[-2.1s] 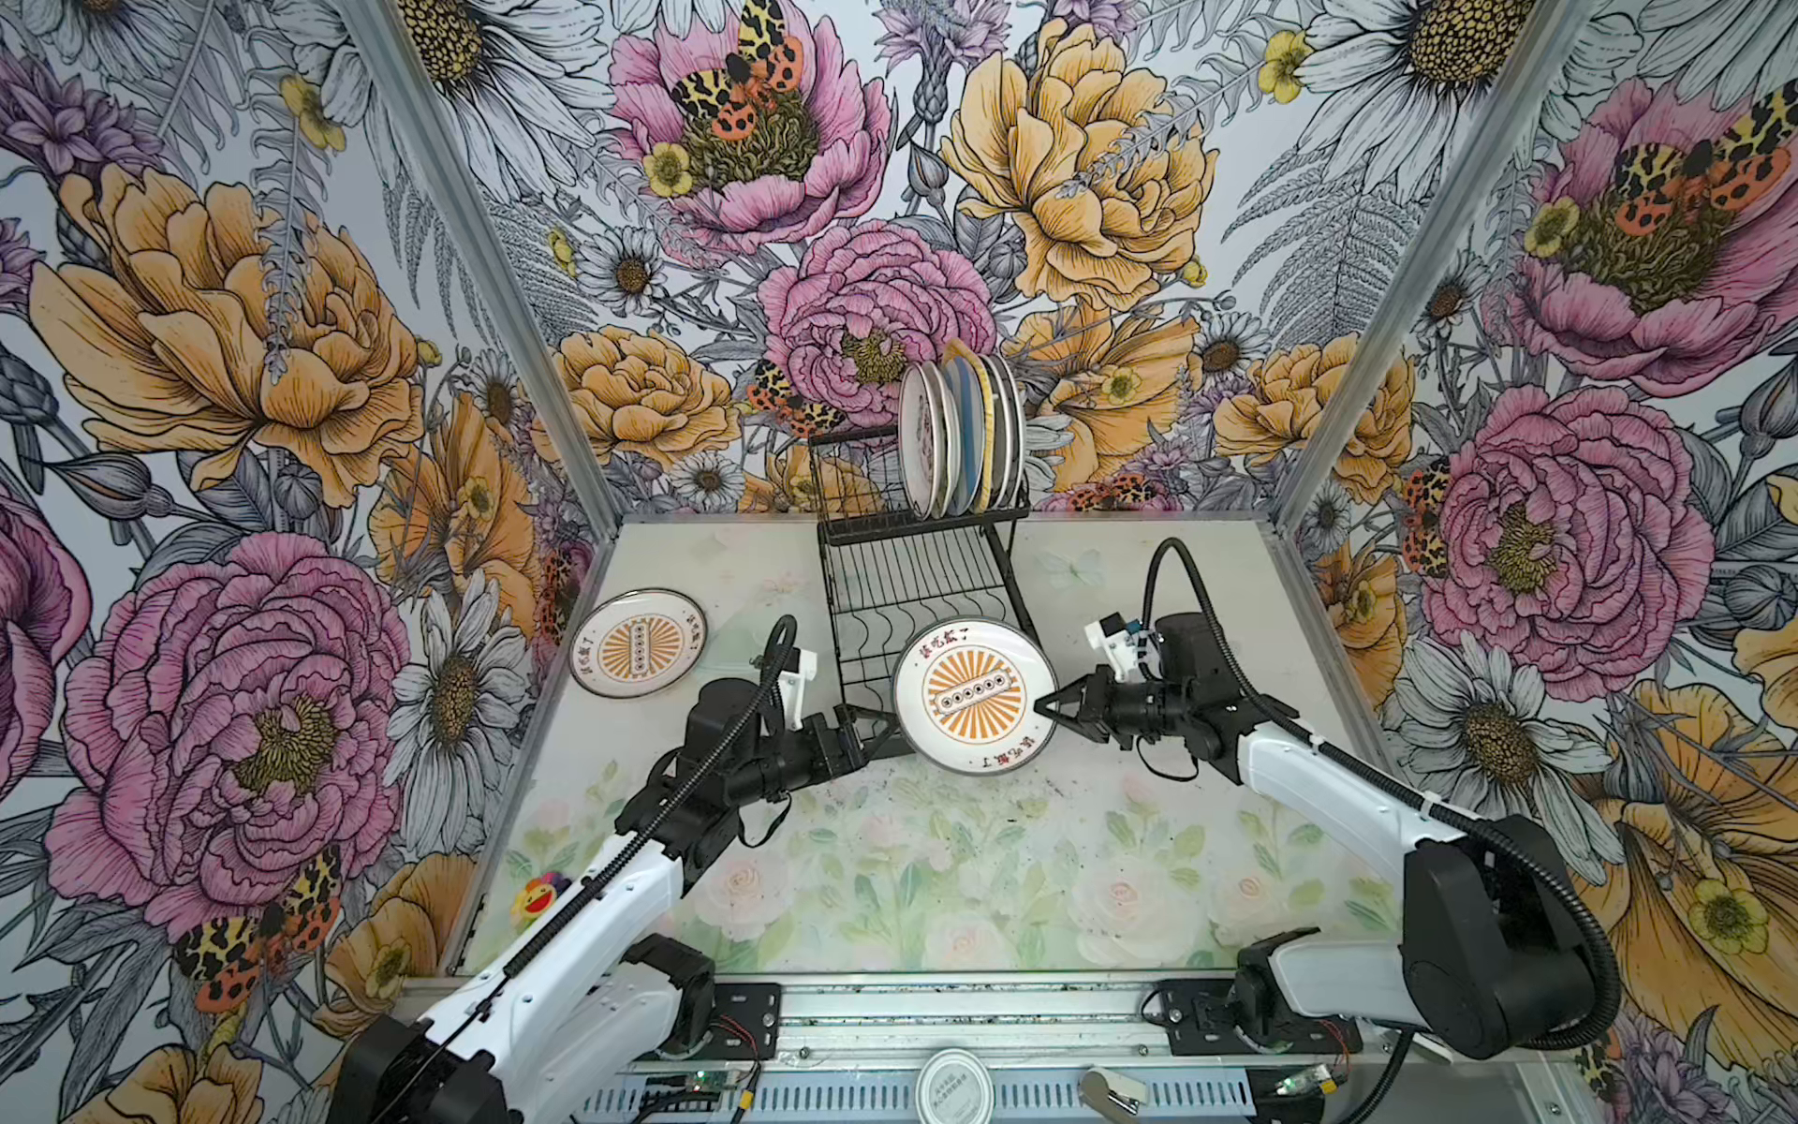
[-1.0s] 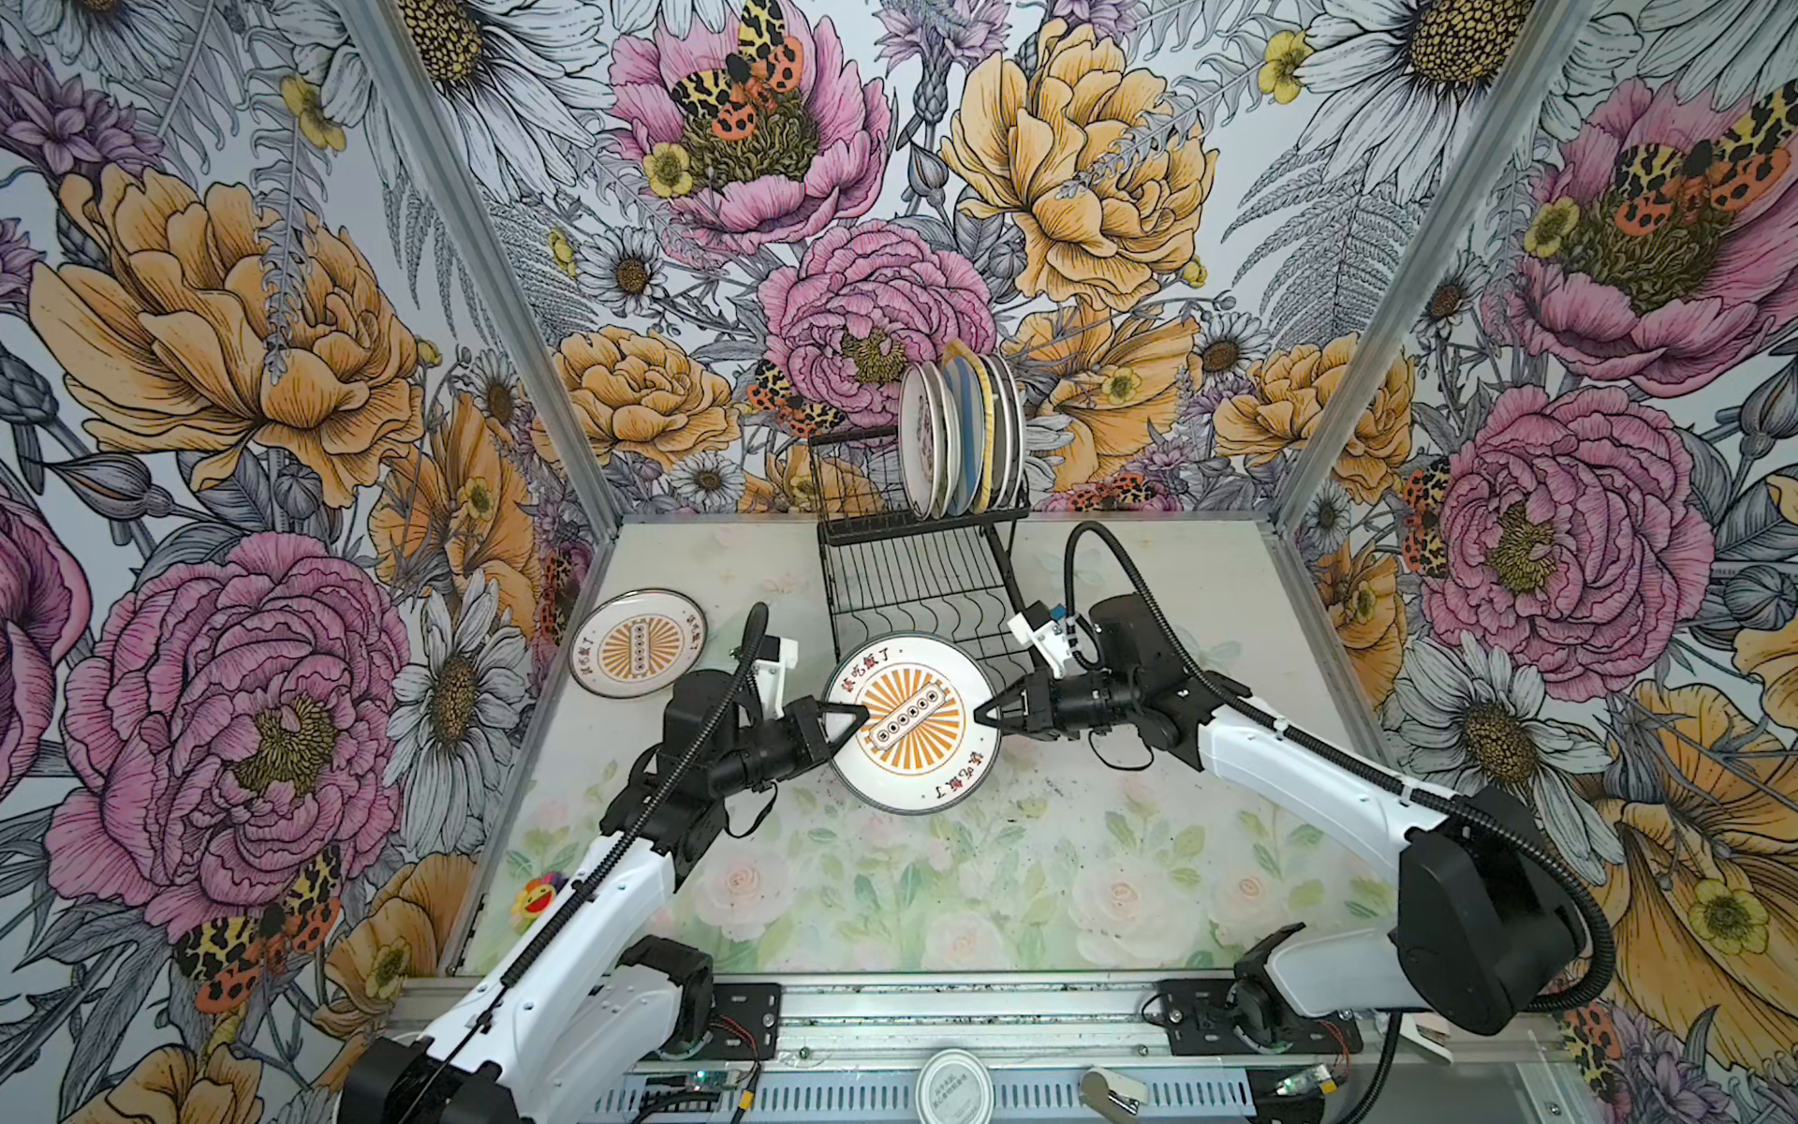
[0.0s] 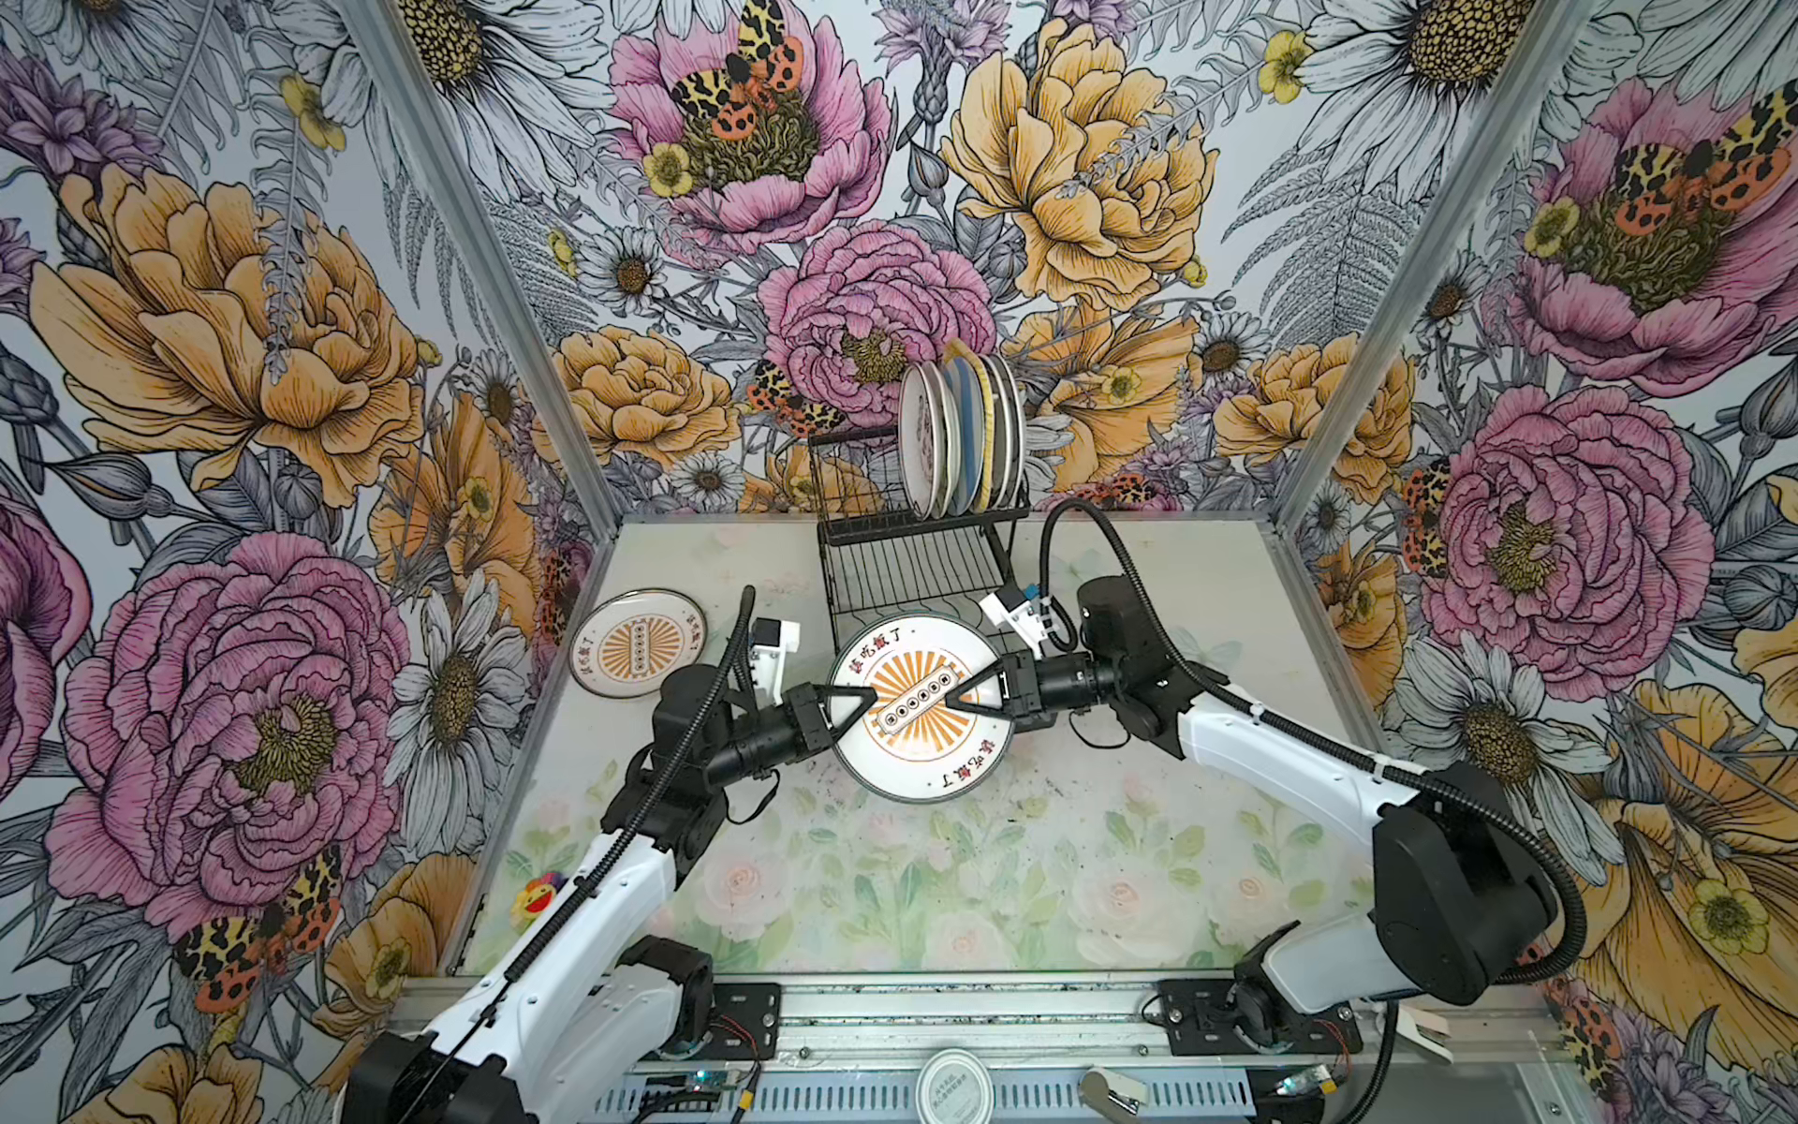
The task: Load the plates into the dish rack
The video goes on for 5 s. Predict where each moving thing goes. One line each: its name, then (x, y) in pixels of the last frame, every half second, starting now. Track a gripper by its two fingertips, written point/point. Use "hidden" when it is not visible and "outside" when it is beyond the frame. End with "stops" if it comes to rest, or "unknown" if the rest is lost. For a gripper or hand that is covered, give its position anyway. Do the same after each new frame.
white plate with orange sunburst: (919, 708) (924, 673) (934, 579) (914, 481) (902, 419) (896, 424) (896, 435) stops
left gripper: (874, 691)/(871, 702) (854, 691)/(849, 707) (837, 701)/(829, 720) (833, 702)/(825, 722) (832, 702)/(823, 722) (832, 702)/(823, 722) (831, 703)/(822, 723) (829, 705)/(821, 724) stops
right gripper: (944, 697)/(952, 705) (946, 665)/(955, 673) (959, 577)/(967, 586) (931, 495)/(943, 501) (901, 452)/(915, 452) (889, 457)/(903, 457) (887, 466)/(902, 466) stops

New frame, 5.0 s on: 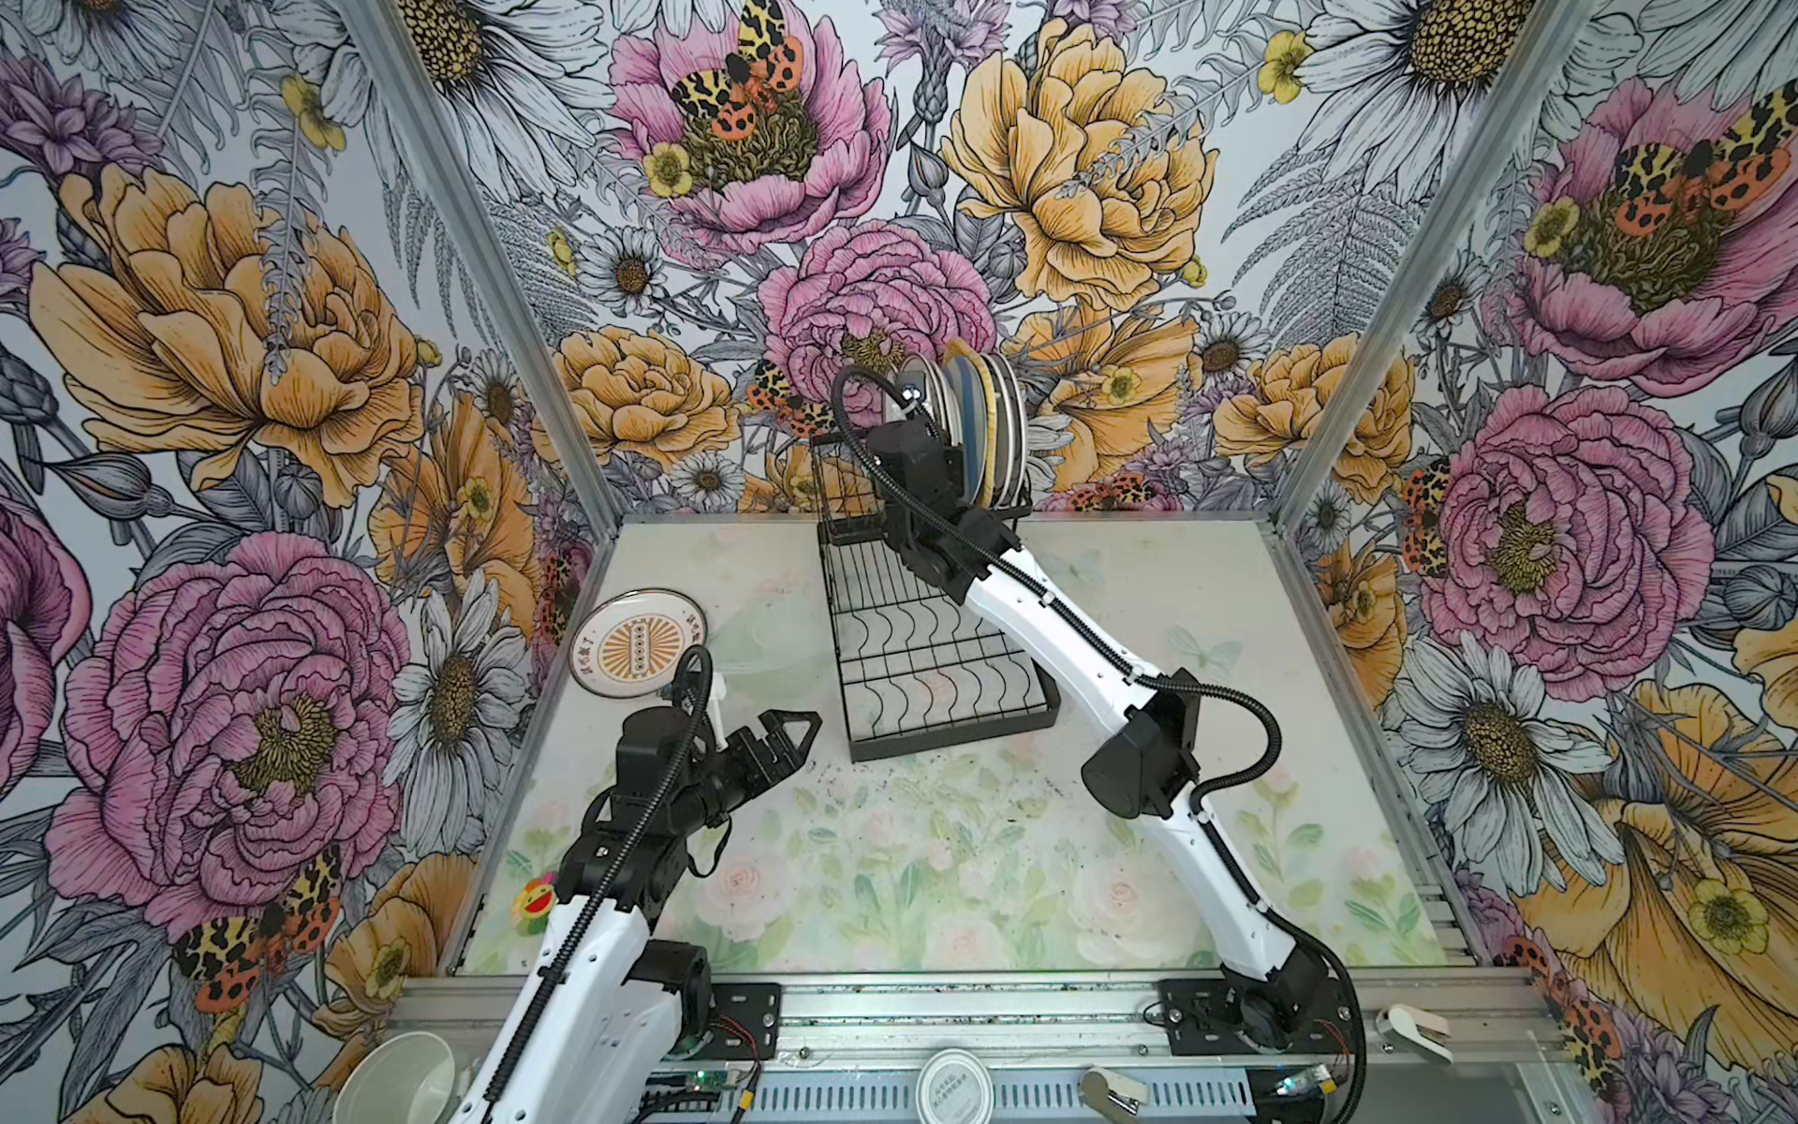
left gripper: (820, 714)/(812, 733) (820, 714)/(812, 733) (809, 711)/(801, 733) (773, 694)/(770, 722) (700, 660)/(708, 686) (643, 577)/(665, 610) (628, 543)/(650, 574) (621, 534)/(643, 562) (624, 542)/(646, 572) (627, 550)/(649, 582) (638, 559)/(660, 593)
right gripper: (882, 469)/(910, 469) (885, 472)/(913, 472) (924, 500)/(947, 500) (952, 540)/(958, 573) (1006, 593)/(1006, 635) (1028, 613)/(1025, 655) stops

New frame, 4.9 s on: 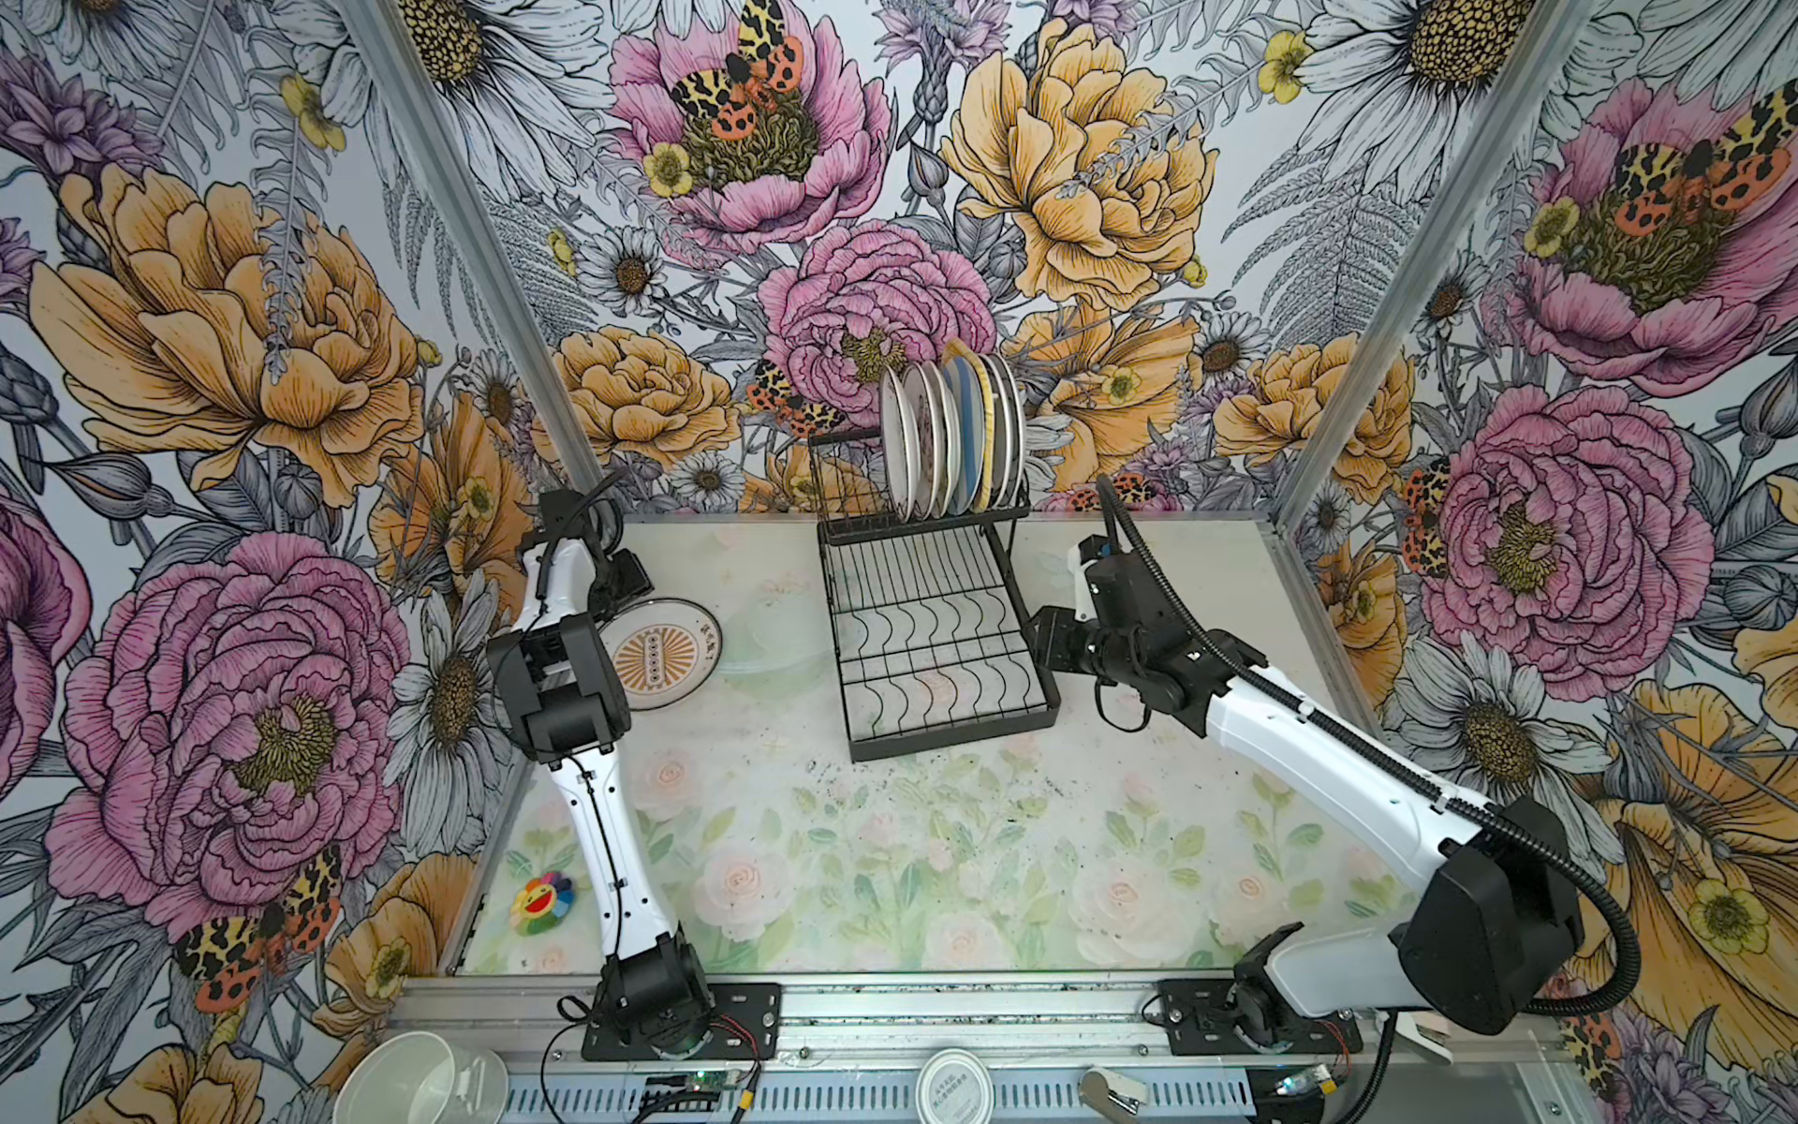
white plate with orange sunburst: (655, 652) (694, 700) (731, 769) (748, 801) (761, 822) (773, 843) (784, 849) (818, 865) (839, 863) (910, 849) (945, 841)
left gripper: (629, 556)/(652, 590) (683, 588)/(701, 624) (728, 645)/(740, 688) (730, 672)/(745, 715) (723, 690)/(742, 731) (716, 708)/(739, 747) (753, 719)/(773, 756) (770, 745)/(790, 781) (798, 773)/(815, 812) (888, 784)/(896, 823) (898, 800)/(907, 831)
right gripper: (1037, 613)/(1031, 652) (1043, 626)/(1040, 663) (1047, 638)/(1045, 670) (1049, 645)/(1049, 674) (1050, 650)/(1054, 677) (1051, 655)/(1059, 680) (1065, 658)/(1076, 686) stops

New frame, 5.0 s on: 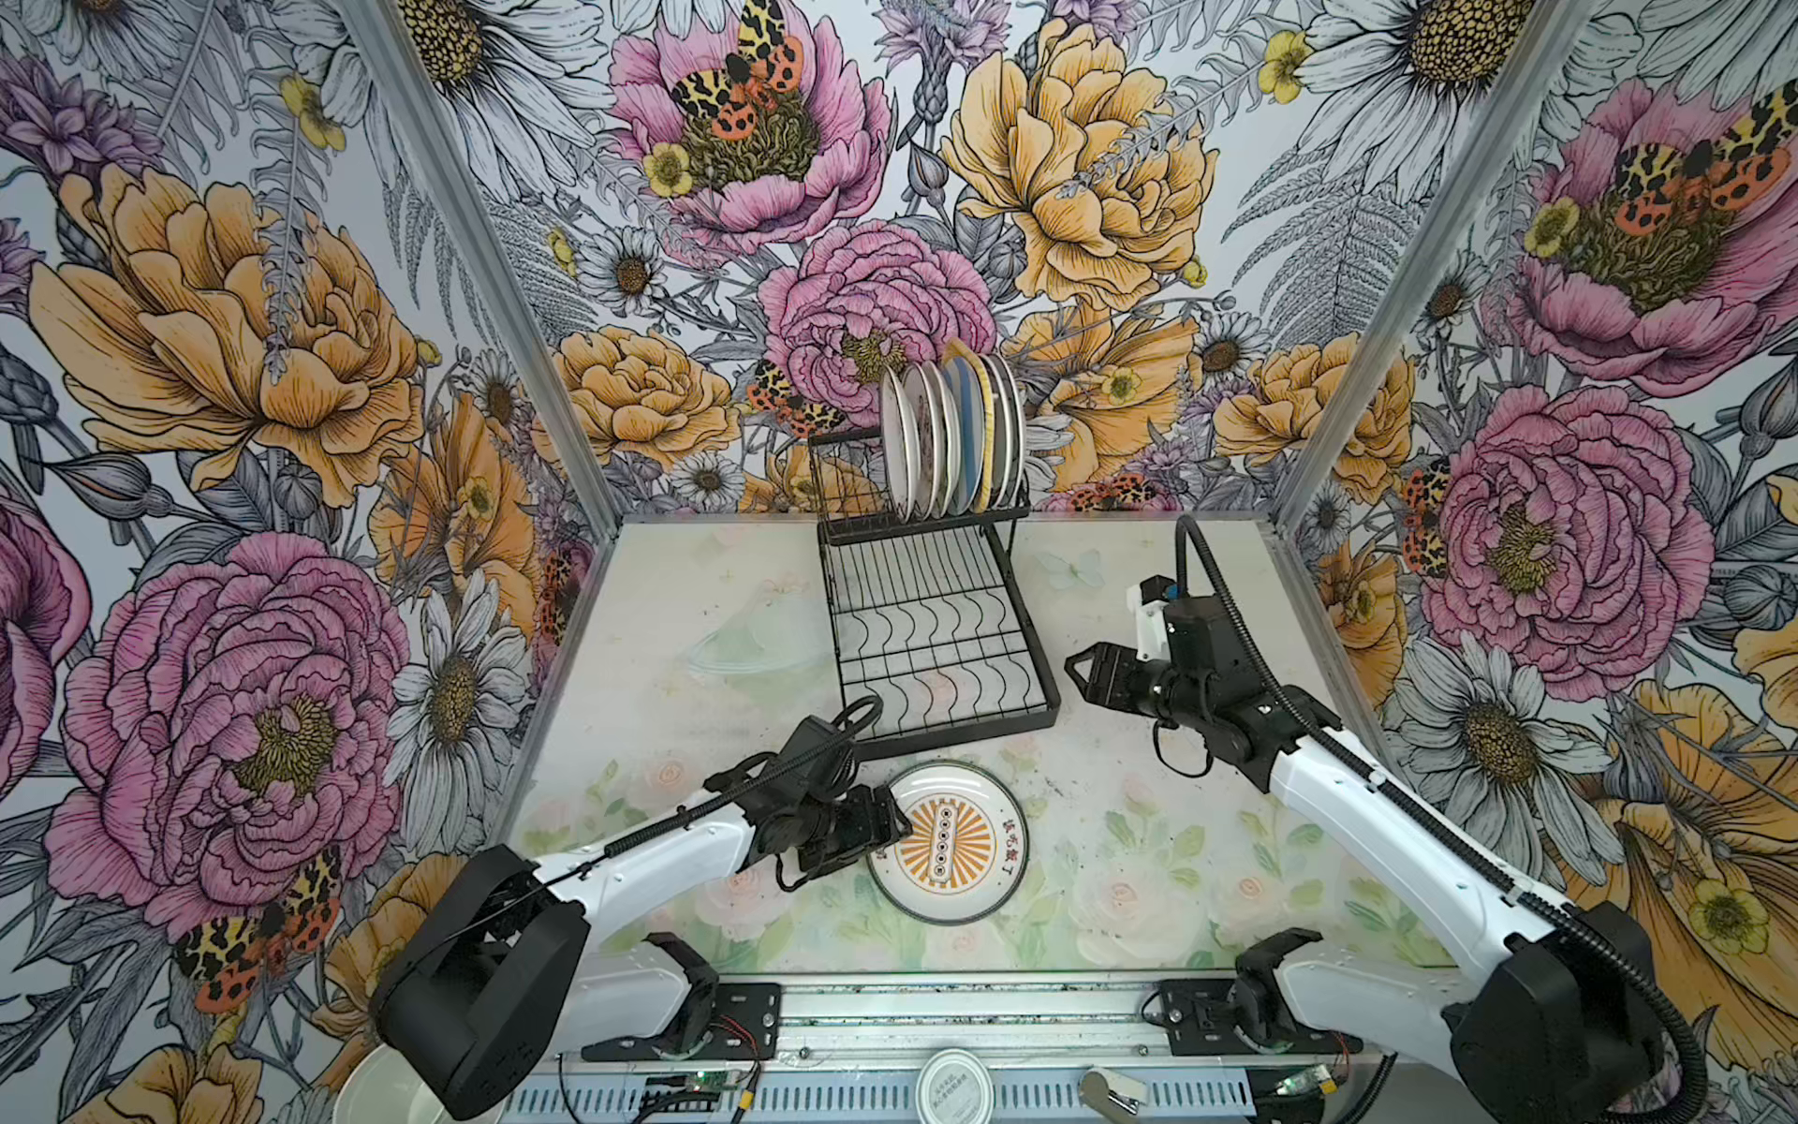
white plate with orange sunburst: (947, 840) (951, 840) (972, 835) (975, 830) (977, 792) (975, 758) (978, 753) (973, 736) (977, 643) (919, 544) (874, 456)
left gripper: (899, 801)/(907, 832) (908, 816)/(910, 832) (910, 826)/(907, 840) (913, 820)/(910, 834) (913, 785)/(908, 799) (908, 754)/(903, 766) (913, 747)/(907, 759) (903, 733)/(895, 746) (856, 721)/(845, 742) (841, 717)/(830, 742) (835, 717)/(824, 742)
right gripper: (1065, 660)/(1079, 688) (1068, 660)/(1079, 688) (1068, 660)/(1079, 688) (1058, 678)/(1073, 704) (1033, 701)/(1052, 719) (1016, 722)/(1029, 737) (1006, 745)/(1014, 756) (1001, 730)/(1009, 739) (1005, 645)/(1013, 656) (935, 564)/(946, 573) (873, 490)/(887, 491)

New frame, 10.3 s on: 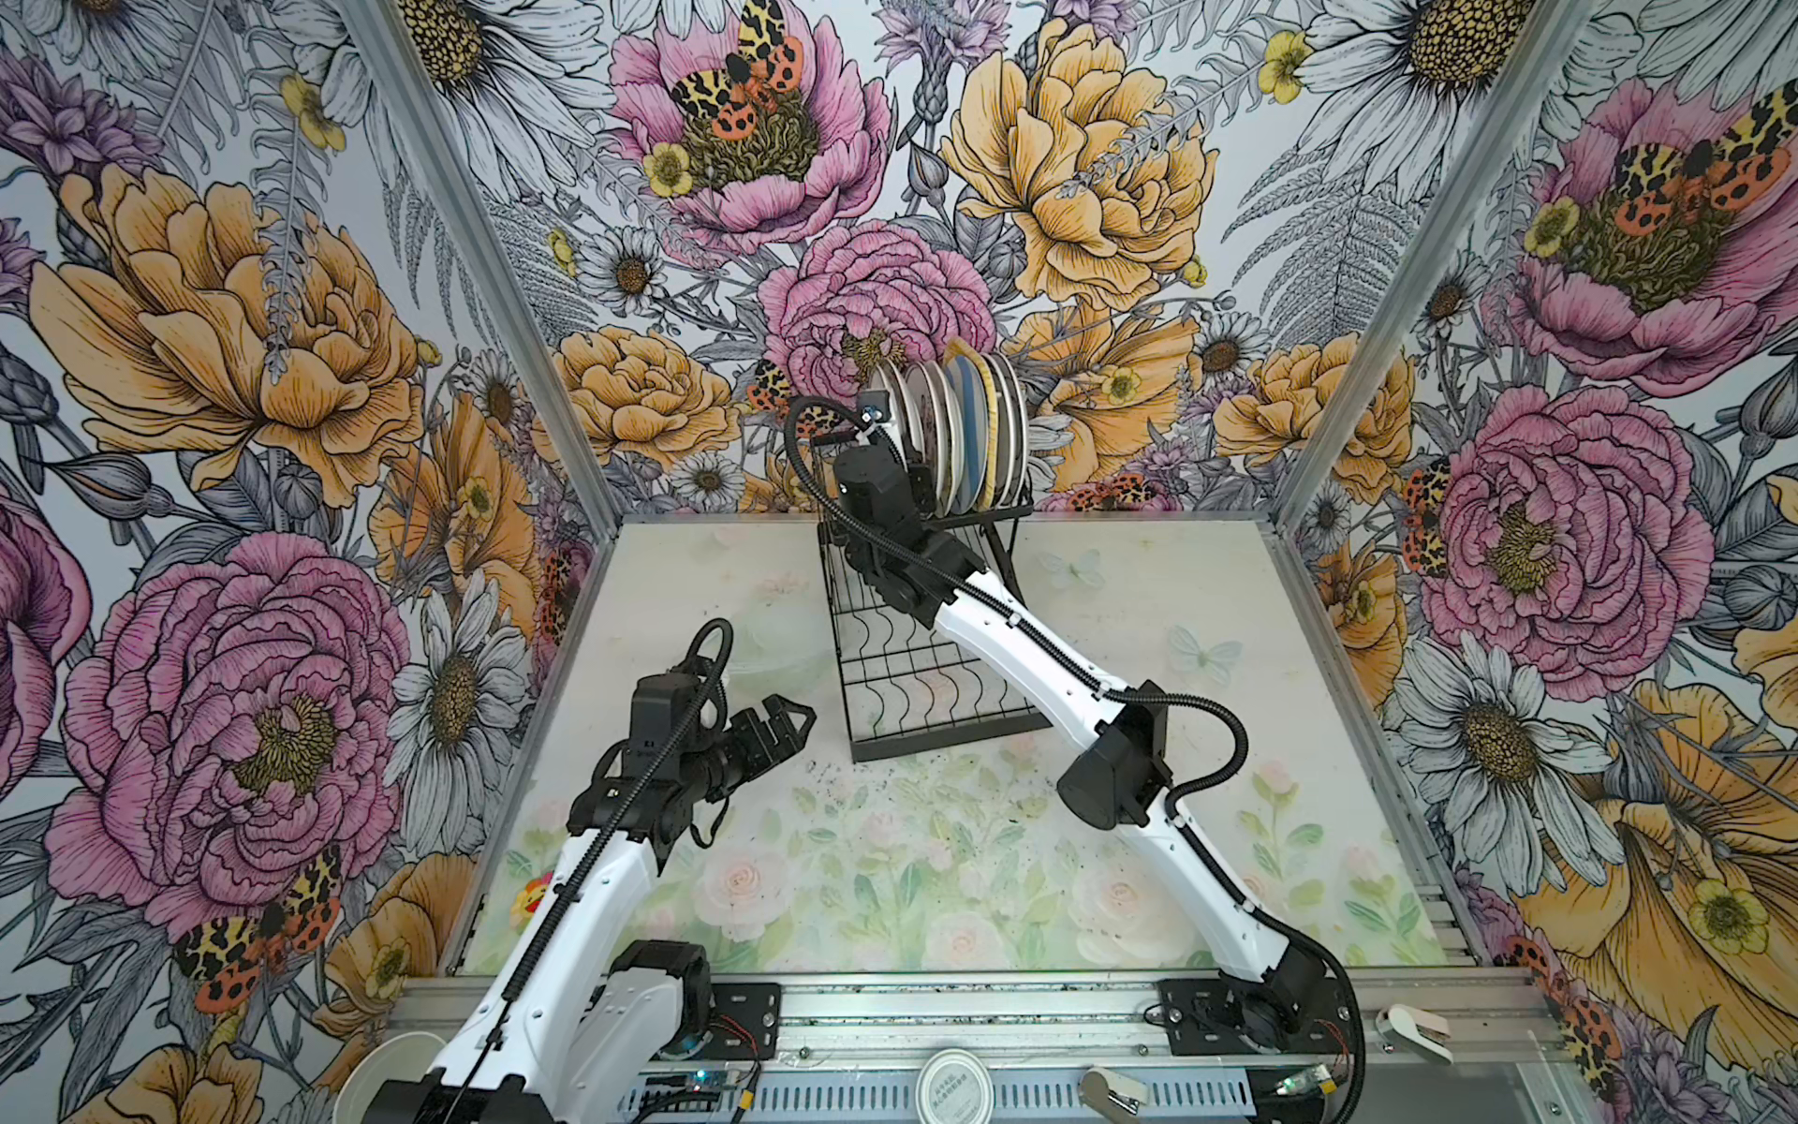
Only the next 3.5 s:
left gripper: (815, 711)/(804, 736) (812, 708)/(801, 736) (807, 706)/(798, 734) (781, 684)/(783, 721) (749, 658)/(768, 702) (704, 656)/(748, 671) (661, 663)/(732, 652) (644, 663)/(726, 644)
right gripper: (868, 475)/(891, 475) (863, 492)/(893, 492) (956, 521)/(966, 549) (1073, 570)/(1075, 610) (1168, 608)/(1163, 651) (1187, 634)/(1213, 647) (1182, 652)/(1242, 646) (1182, 652)/(1253, 644)

